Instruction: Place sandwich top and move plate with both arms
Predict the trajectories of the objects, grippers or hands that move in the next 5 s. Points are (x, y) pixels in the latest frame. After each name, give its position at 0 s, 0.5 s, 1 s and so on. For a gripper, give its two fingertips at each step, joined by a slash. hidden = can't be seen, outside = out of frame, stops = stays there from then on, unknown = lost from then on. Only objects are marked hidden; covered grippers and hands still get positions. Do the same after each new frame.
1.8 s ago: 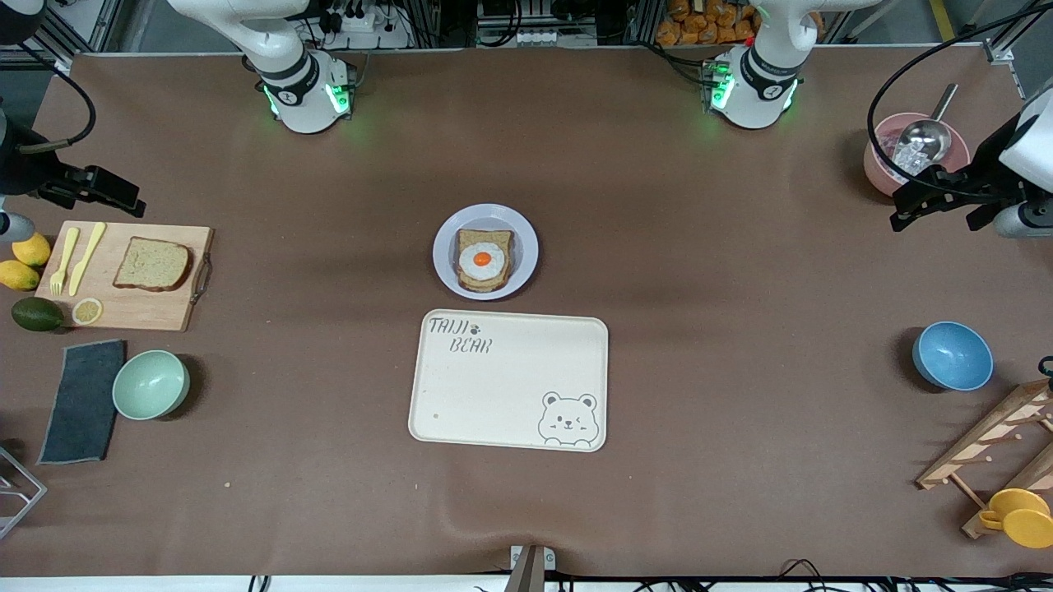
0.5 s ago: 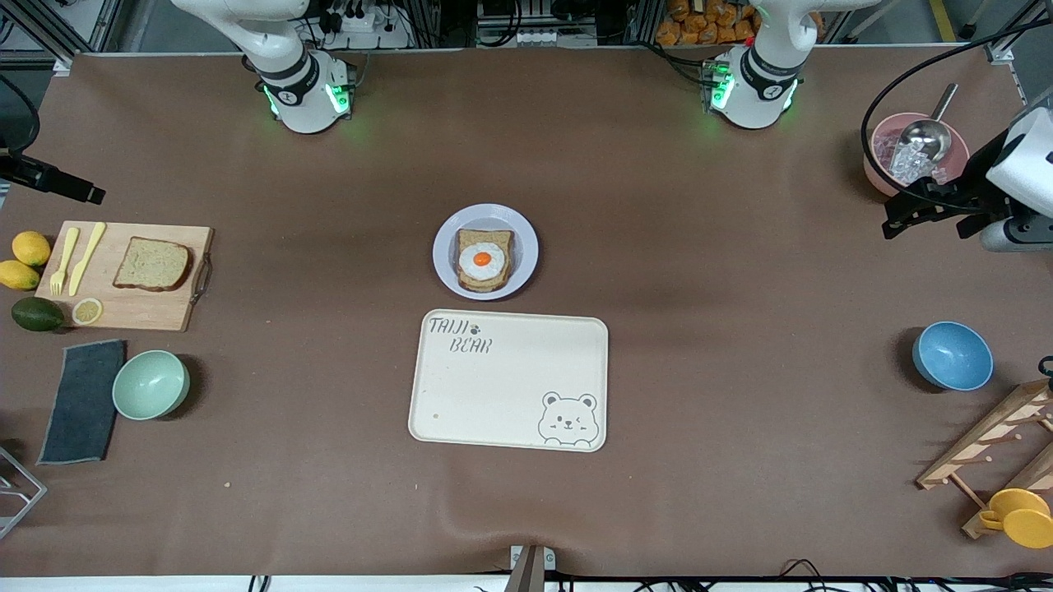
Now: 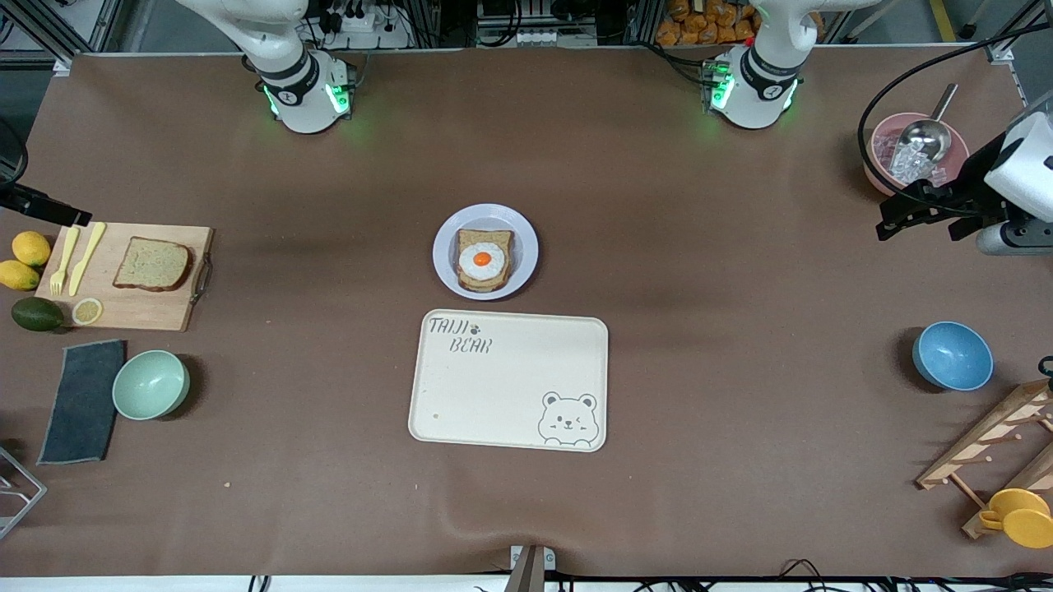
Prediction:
robot's left gripper: (882, 235)/(948, 235) (881, 238)/(947, 237) (879, 240)/(944, 239) (880, 240)/(945, 239) (879, 240)/(945, 239) (871, 239)/(935, 240) (869, 239)/(934, 240) (864, 239)/(927, 240) stops
robot's right gripper: (35, 197)/(86, 219) (39, 217)/(82, 236) (69, 251)/(109, 266) (73, 255)/(113, 265) (88, 253)/(126, 257) (105, 258)/(139, 259) (109, 257)/(143, 257) (111, 255)/(144, 255) (114, 260)/(140, 262) (126, 261)/(132, 262) (127, 260)/(130, 260)

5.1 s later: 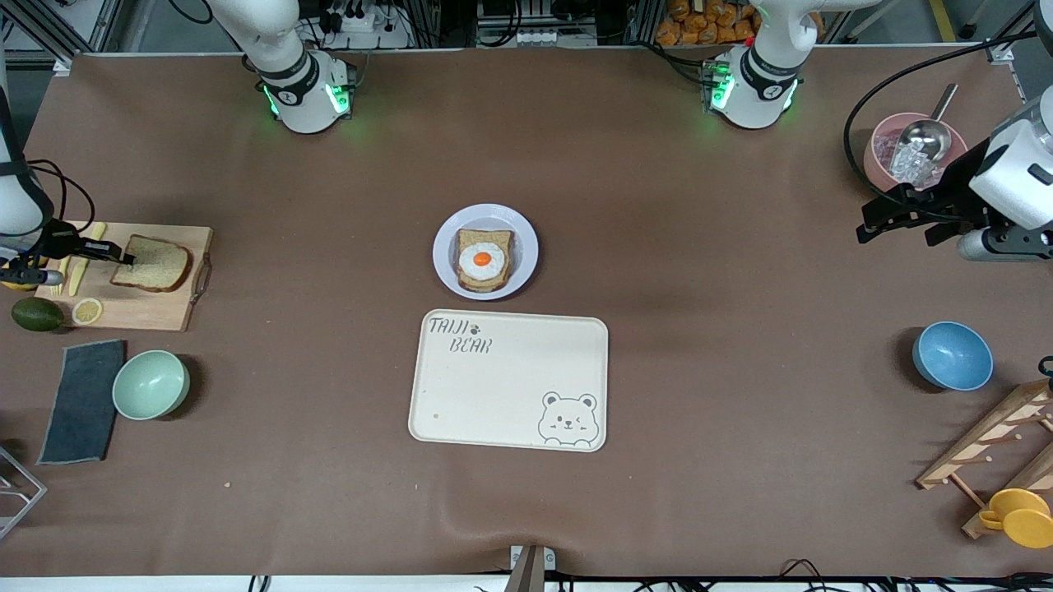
plain bread slice: (151, 263) (148, 262) (167, 265) (186, 267) (209, 272) (323, 270) (425, 275) (474, 255) stops
robot's left gripper: (862, 238)/(925, 240) (867, 238)/(930, 239) (870, 236)/(934, 238) (868, 236)/(931, 237) (825, 234)/(887, 241) (794, 255)/(843, 270) (723, 280)/(765, 292) (692, 266)/(728, 276) (667, 261)/(698, 269) (644, 255)/(672, 263) (632, 251)/(656, 261)
robot's right gripper: (127, 260)/(129, 260) (117, 256)/(119, 256) (114, 248)/(116, 248) (132, 252)/(134, 251) (179, 276)/(181, 274) (293, 290)/(294, 287) (409, 303)/(409, 300) (471, 274)/(471, 271) (462, 276)/(461, 272) (469, 283)/(468, 280) (472, 280)/(471, 277)

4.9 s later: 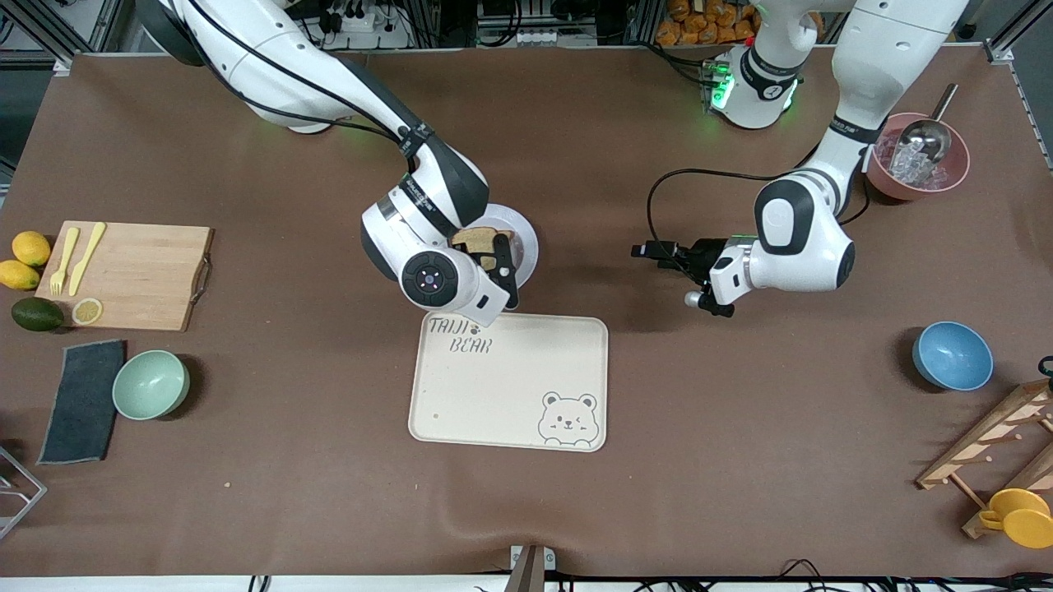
robot's left gripper: (633, 252)/(658, 262) (618, 242)/(639, 253) (600, 243)/(616, 253) (592, 246)/(604, 256) (565, 240)/(575, 249) (553, 244)/(559, 252) (536, 244)/(542, 252) (529, 248)/(535, 254) stops
robot's right gripper: (472, 280)/(471, 277) (470, 284)/(470, 280) (474, 292)/(471, 278) (459, 305)/(452, 259) (393, 326)/(393, 276) (249, 359)/(264, 311) (125, 335)/(163, 297) (99, 333)/(155, 316) (51, 255)/(120, 250) (12, 199)/(83, 197) (18, 193)/(83, 196)

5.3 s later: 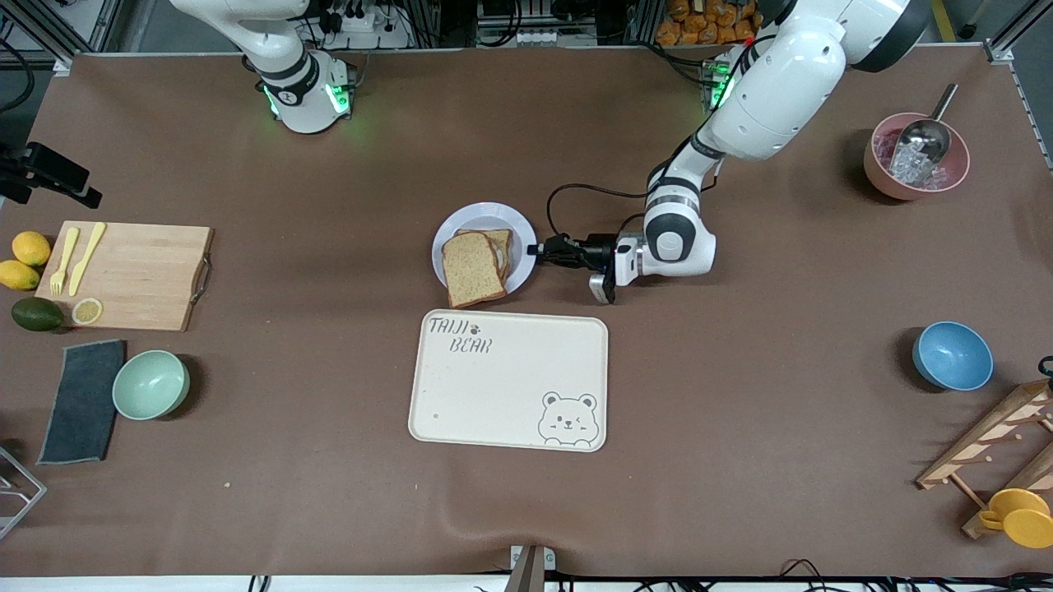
plain bread slice: (472, 270) (472, 270) (471, 270) (472, 278) (474, 289) (479, 305) (503, 329) (534, 350) (541, 365) (543, 380) (543, 390)
round pale lavender plate: (484, 250) (484, 250) (482, 254) (481, 262) (482, 271) (485, 283) (507, 304) (537, 325) (544, 340) (545, 353) (545, 362)
bread slice with fried egg: (482, 260) (482, 260) (480, 263) (479, 271) (480, 280) (484, 293) (506, 314) (536, 334) (542, 348) (544, 361) (544, 370)
robot's left gripper: (527, 250)/(528, 252) (528, 250)/(528, 251) (526, 252)/(527, 253) (525, 257)/(526, 258) (527, 269)/(527, 269) (531, 279)/(531, 279) (549, 296)/(549, 296) (584, 315)/(585, 316) (596, 339)/(596, 339) (600, 352)/(600, 352) (592, 354)/(592, 355)
robot's right gripper: (30, 198)/(96, 202) (28, 197)/(93, 202) (21, 195)/(88, 196) outside/(61, 193) outside/(50, 191) outside/(63, 192) outside/(59, 192) outside/(61, 193) outside/(51, 192) stops

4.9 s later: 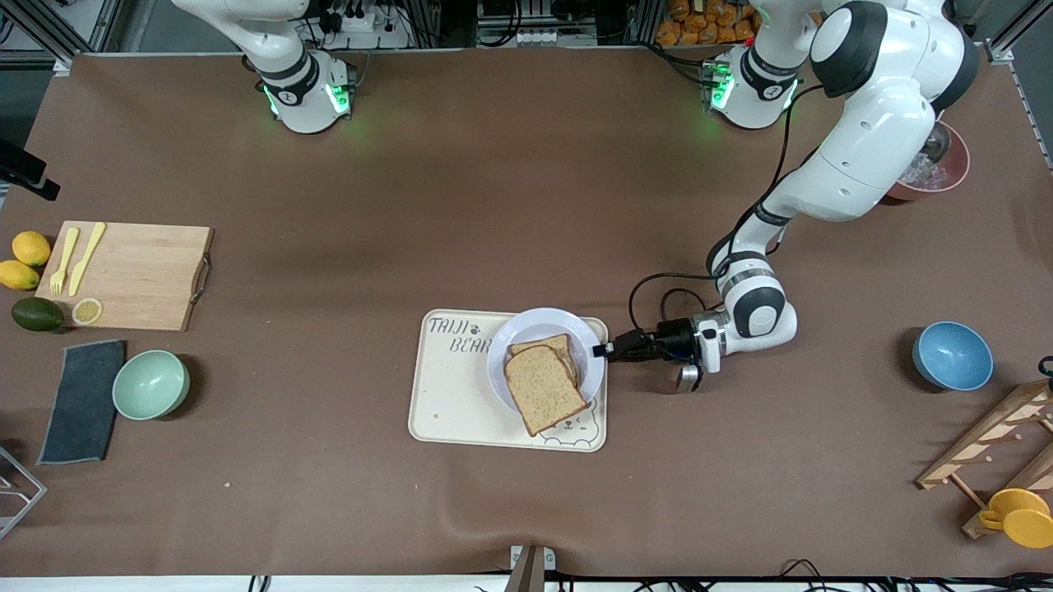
robot's left gripper: (594, 353)/(594, 354) (591, 355)/(591, 356) (591, 354)/(591, 354) (593, 351)/(593, 353) (609, 354)/(609, 356) (623, 355)/(623, 357) (647, 357)/(648, 359) (668, 356)/(669, 356) (691, 346)/(694, 345) (732, 324)/(737, 324) (791, 279)/(800, 279)

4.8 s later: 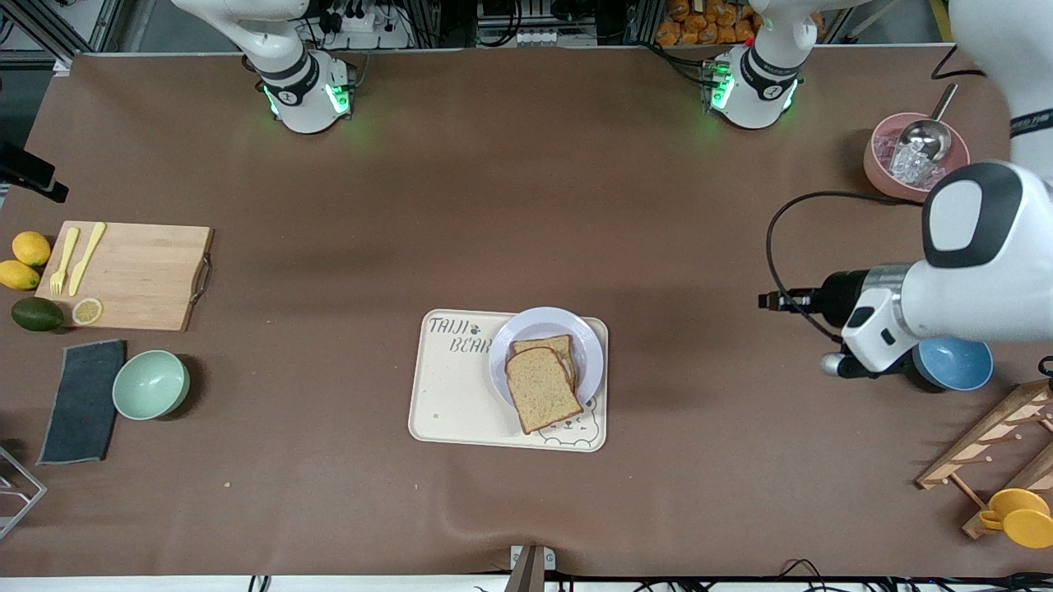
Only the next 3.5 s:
robot's left gripper: (760, 302)/(766, 301) (833, 244)/(851, 243) (880, 196)/(935, 192) (899, 227)/(969, 220) (906, 245)/(976, 237) (905, 237)/(976, 230) (895, 237)/(966, 230) (891, 234)/(960, 226)

